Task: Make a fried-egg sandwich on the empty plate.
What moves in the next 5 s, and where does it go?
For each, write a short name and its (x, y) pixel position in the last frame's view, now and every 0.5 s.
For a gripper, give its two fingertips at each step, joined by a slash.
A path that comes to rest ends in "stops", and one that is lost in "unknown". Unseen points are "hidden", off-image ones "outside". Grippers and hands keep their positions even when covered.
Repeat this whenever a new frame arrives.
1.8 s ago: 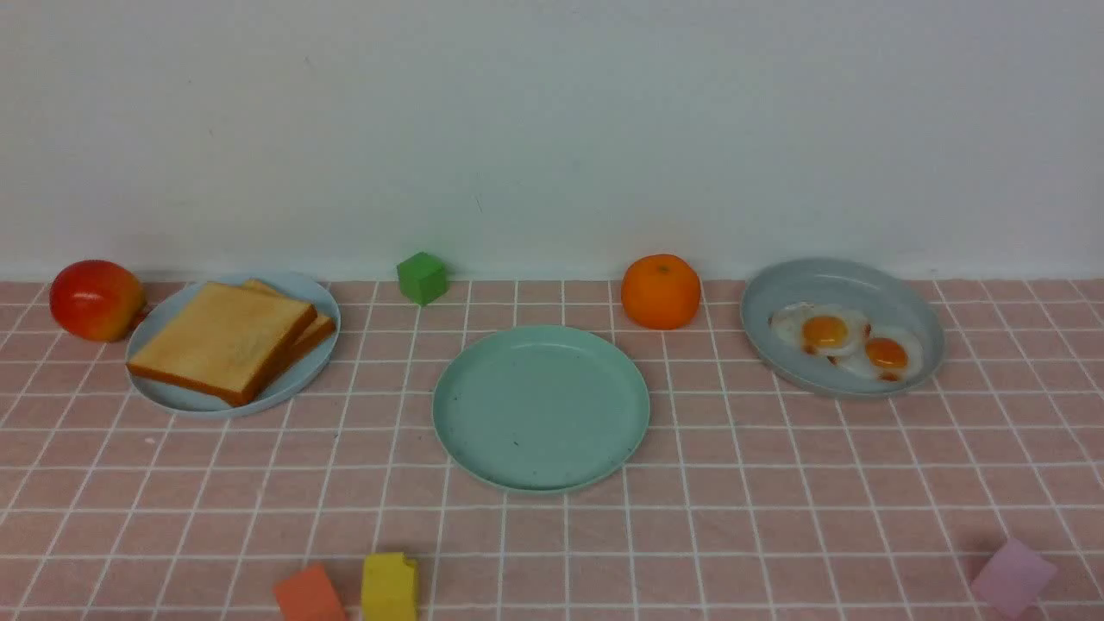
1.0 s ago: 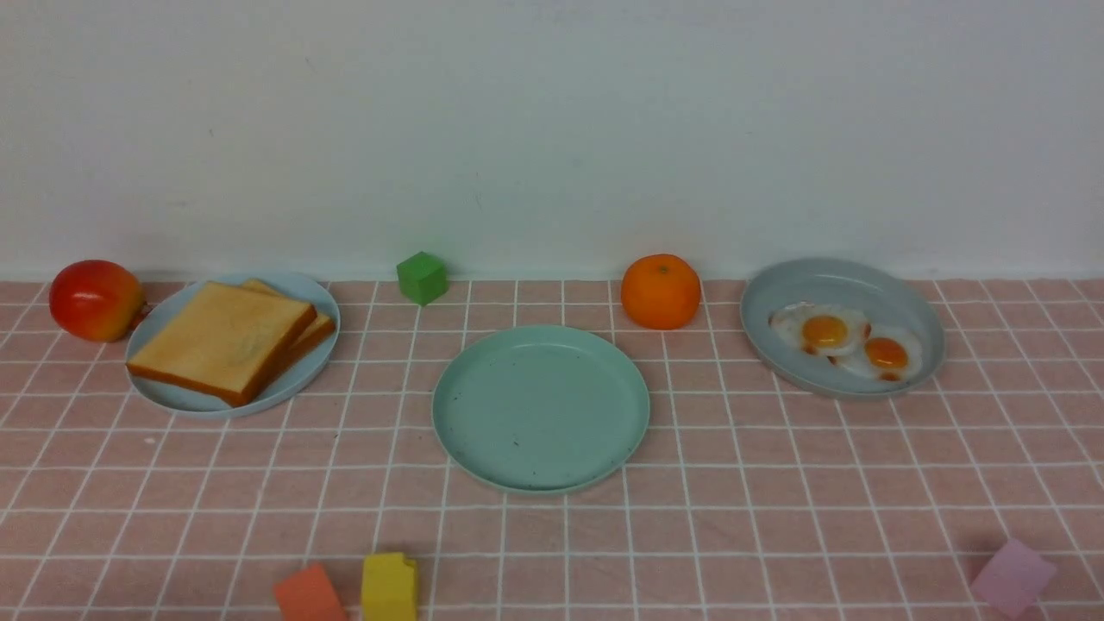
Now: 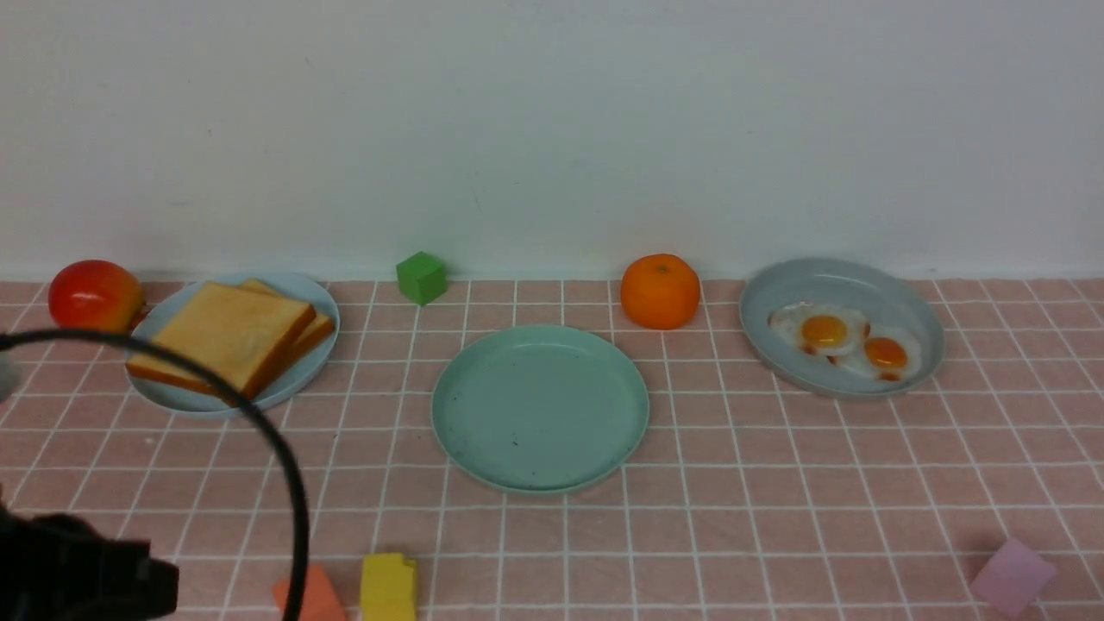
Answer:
toast slice: (221, 342) (221, 342) (221, 342) (221, 342) (221, 342) (221, 342) (221, 293) (221, 233) (421, 320) (541, 401) (545, 407)
robot's left gripper: (151, 596)/(154, 596) (179, 505)/(179, 505) (279, 415)/(279, 415) (261, 370)/(261, 370) (245, 359)/(263, 362) (236, 350)/(277, 362) (251, 364)/(260, 367) (254, 251)/(256, 252) (555, 382)/(556, 384) (562, 412)/(566, 417) (530, 392)/(571, 425)

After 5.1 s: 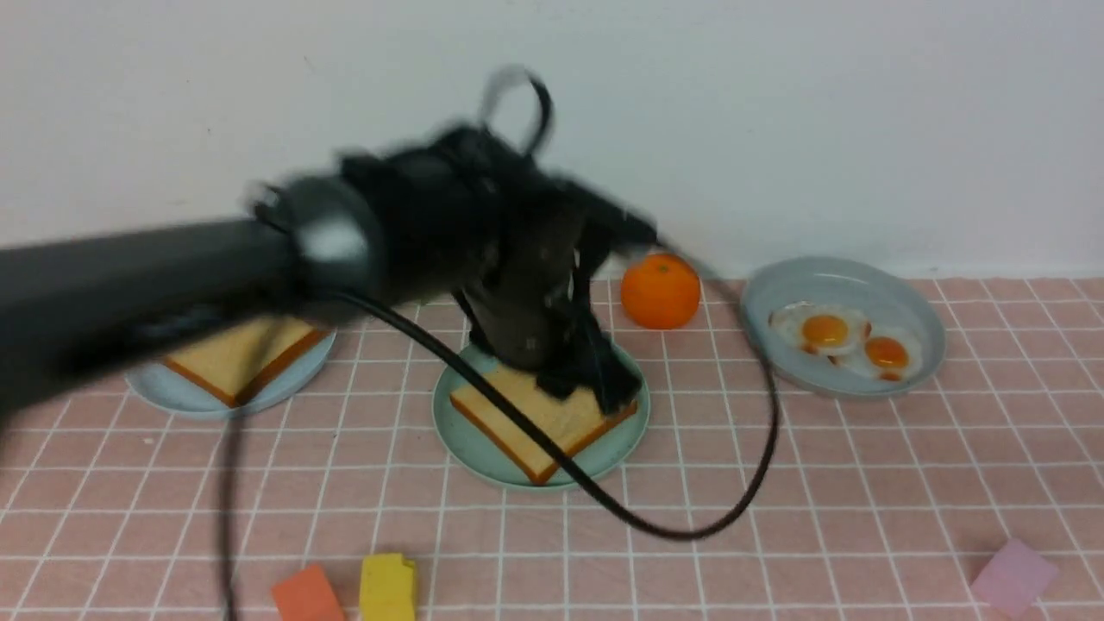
fried egg: (819, 330) (819, 330) (819, 330) (819, 330) (819, 330) (812, 331) (819, 326) (851, 276) (640, 350) (535, 373) (541, 382)
robot's left gripper: (537, 360)/(574, 385) (386, 334)/(386, 334) (265, 355)/(265, 355) (263, 281)/(263, 281) (263, 281)/(263, 281) (263, 281)/(263, 281) (263, 281)/(263, 281) (251, 321)/(251, 321) (169, 325)/(169, 325) (158, 313)/(158, 313) (149, 334)/(150, 335)
robot's right gripper: outside (960, 392)/(983, 387) (886, 305)/(915, 312) (849, 285)/(879, 296) (838, 302)/(867, 315) (827, 304)/(853, 317) (833, 314)/(843, 319) (892, 241)/(900, 244) (645, 304)/(652, 306) (550, 328)/(555, 332) (563, 334)/(571, 340)

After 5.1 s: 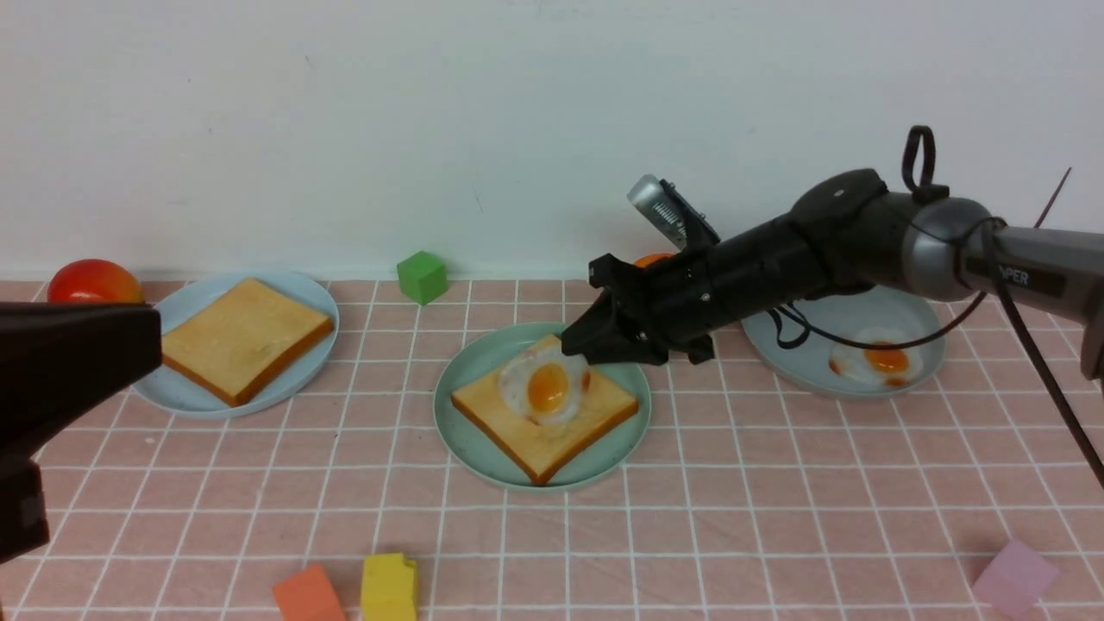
toast slice: (242, 340) (242, 340) (242, 340) (242, 340) (242, 340) (242, 340) (236, 338) (238, 265) (422, 306) (543, 364) (538, 385)
robot's left gripper: (149, 334)/(151, 334) (148, 332)/(152, 333) (278, 377)/(278, 377) (239, 356)/(239, 356) (240, 332)/(273, 336) (260, 349)/(295, 367) (258, 355)/(282, 368) (258, 322)/(261, 324) (501, 334)/(504, 336) (570, 386)/(572, 390) (569, 420)/(571, 423)
robot's right gripper: (563, 341)/(578, 350) (617, 331)/(657, 347) (905, 265)/(910, 265) outside outside (1094, 359)/(1096, 356) (1094, 360)/(1096, 356) (1095, 361)/(1097, 357) outside outside outside

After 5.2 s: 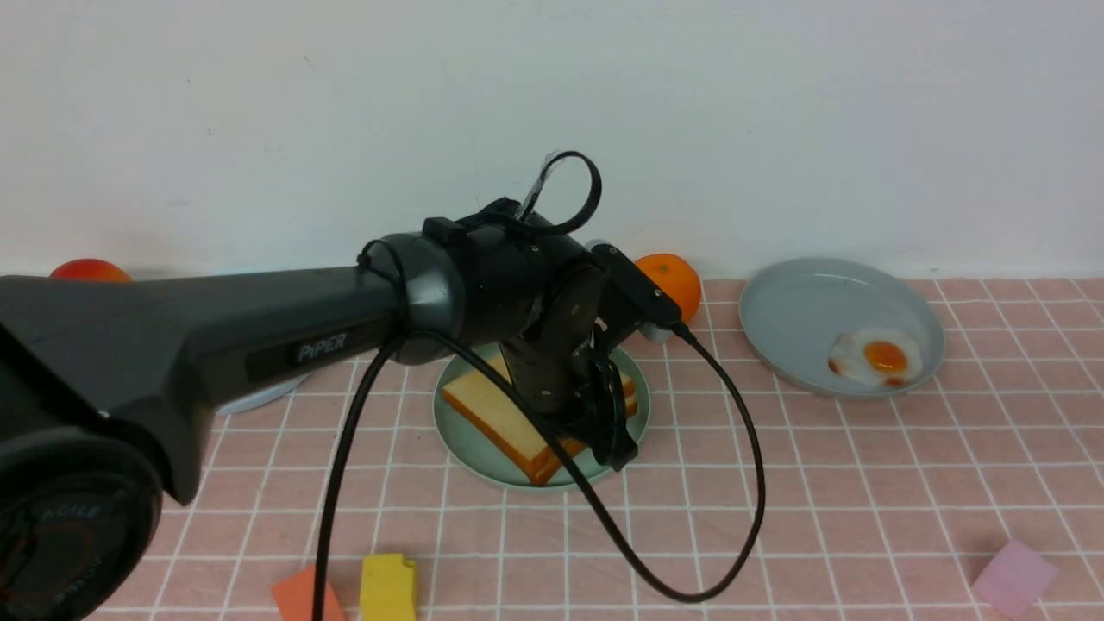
robot's left gripper: (569, 423)/(572, 426) (564, 394)/(588, 421) (595, 305)/(625, 327) (398, 291)/(398, 291) (234, 512)/(234, 512) (232, 516)/(232, 516) (234, 526)/(234, 526) (234, 526)/(234, 527) (233, 526)/(235, 527) (233, 525)/(235, 528) (203, 512)/(203, 513)

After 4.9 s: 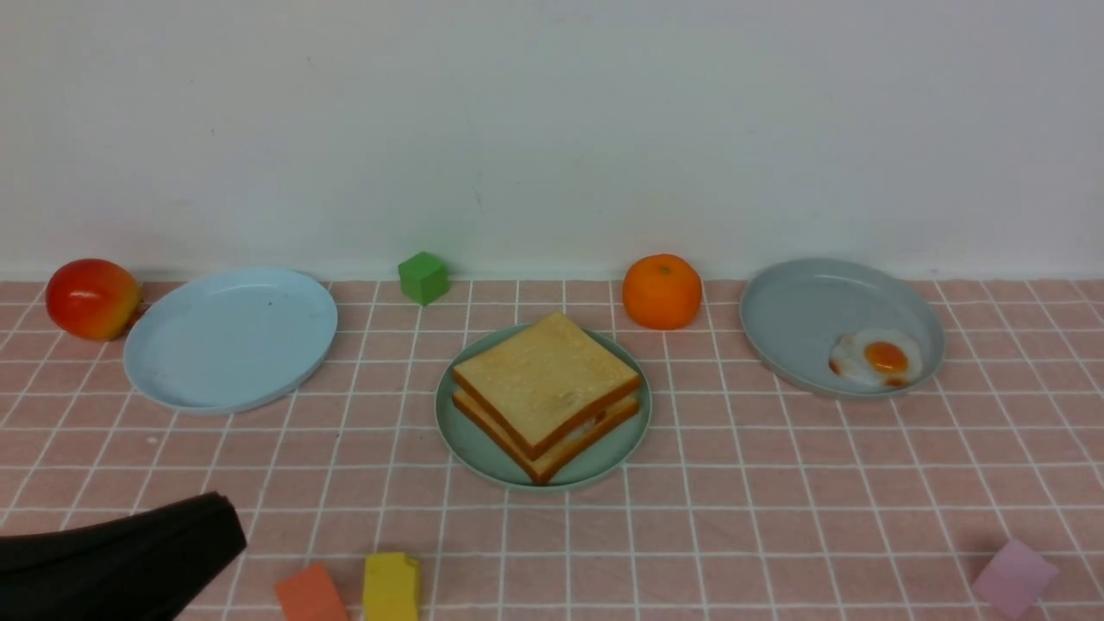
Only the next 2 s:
robot's left gripper: (230, 523)/(233, 526) outside outside stops

